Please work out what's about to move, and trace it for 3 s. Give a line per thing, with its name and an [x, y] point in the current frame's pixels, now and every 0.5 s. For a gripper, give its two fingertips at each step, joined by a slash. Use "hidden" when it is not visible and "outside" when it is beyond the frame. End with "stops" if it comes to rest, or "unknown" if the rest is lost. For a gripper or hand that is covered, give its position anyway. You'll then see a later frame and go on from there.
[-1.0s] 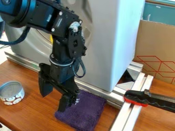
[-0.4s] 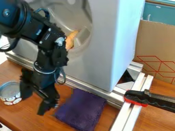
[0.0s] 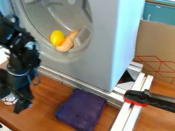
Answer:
small tin can: [12, 93] [12, 93] [12, 93] [15, 90] [20, 85] [26, 81] [35, 81]
black robot gripper: [1, 99]/[16, 113] [0, 97]/[4, 111] [0, 96]/[0, 108] [1, 94]/[4, 106] [3, 91]/[11, 101] [5, 89]/[17, 97] [8, 86]/[21, 94]

